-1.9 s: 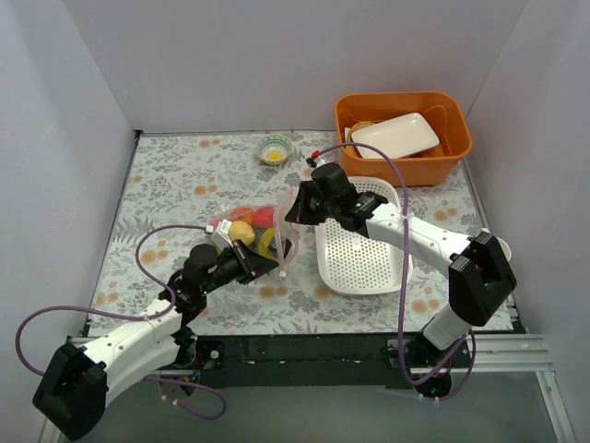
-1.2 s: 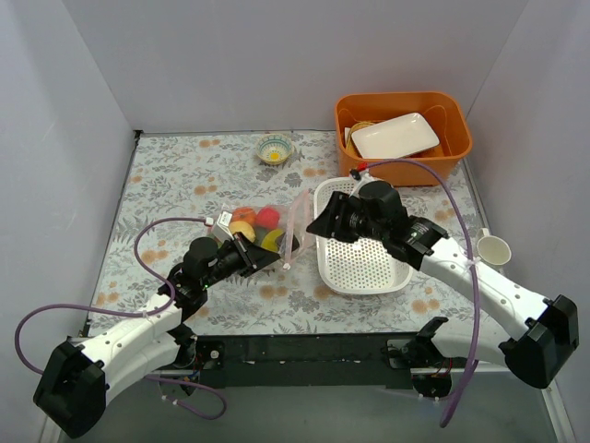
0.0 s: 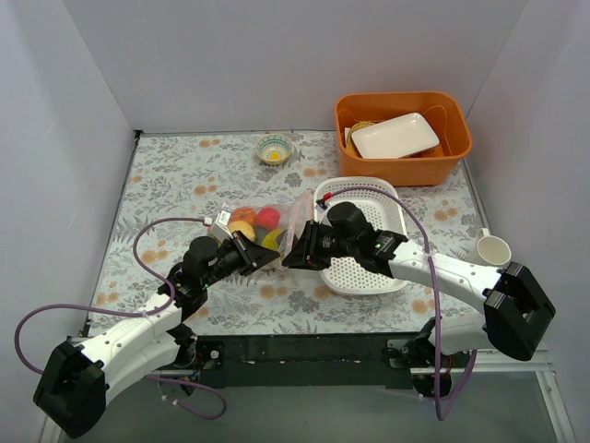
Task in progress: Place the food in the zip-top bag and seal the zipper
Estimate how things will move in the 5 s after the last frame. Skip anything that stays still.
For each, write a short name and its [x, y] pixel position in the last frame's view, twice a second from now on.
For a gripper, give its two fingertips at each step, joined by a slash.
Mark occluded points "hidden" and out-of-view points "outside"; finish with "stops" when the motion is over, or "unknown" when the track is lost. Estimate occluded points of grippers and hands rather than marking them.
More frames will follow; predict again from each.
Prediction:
robot's left gripper: [278, 254]/[279, 253] [278, 253]/[279, 253] [278, 253]/[279, 253] [278, 253]/[279, 252] [269, 256]/[276, 249] [271, 267]/[277, 257] [275, 264]/[280, 254] [278, 259]/[280, 254] [277, 256]/[280, 249] [280, 250]/[282, 247] [280, 249]/[280, 248]
robot's right gripper: [282, 262]/[287, 264] [282, 267]/[285, 269] [280, 264]/[285, 267] [283, 263]/[284, 264] [284, 261]/[285, 262] [284, 251]/[285, 251] stops

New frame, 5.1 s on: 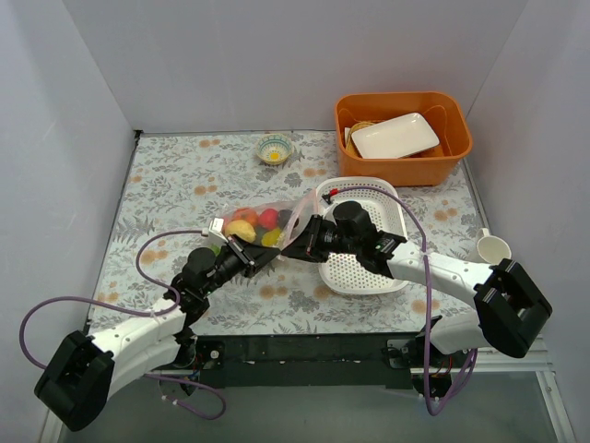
robot's left gripper: [279, 250]/[280, 249] [278, 255]/[278, 254] [277, 257]/[277, 256] [273, 258]/[274, 257] [267, 257]/[268, 256] [263, 258]/[263, 257] [259, 258]/[260, 257] [257, 258]/[258, 257] stops
robot's right gripper: [283, 251]/[285, 252] [288, 245]/[289, 245] [292, 243]/[293, 244] [298, 237]/[299, 238] [305, 230]/[306, 231] [307, 227]/[308, 228] [309, 222]/[310, 223] [315, 216]/[315, 217] [319, 210]/[320, 211] [319, 207]/[320, 208] [318, 205]/[320, 207]

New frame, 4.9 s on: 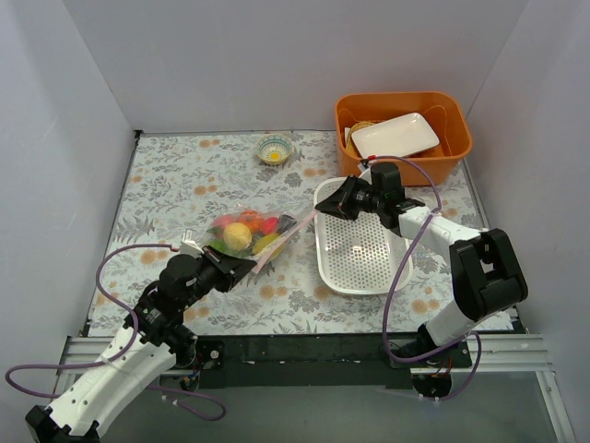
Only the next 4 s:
robot's left gripper: [254, 262]/[255, 261] [258, 262]/[258, 261] [259, 263]/[259, 262] [260, 264]/[261, 263] [257, 267]/[261, 260] [235, 251]/[252, 231] [239, 200]/[271, 187] [238, 184]/[270, 176] [220, 178]/[250, 168]
robot's right gripper: [318, 206]/[319, 207] [326, 192]/[337, 201] [316, 212]/[326, 220] [312, 223]/[312, 223] [307, 212]/[308, 212] [314, 203]/[325, 206] [355, 198]/[372, 200] [390, 201]/[422, 202] [404, 213]/[438, 217]

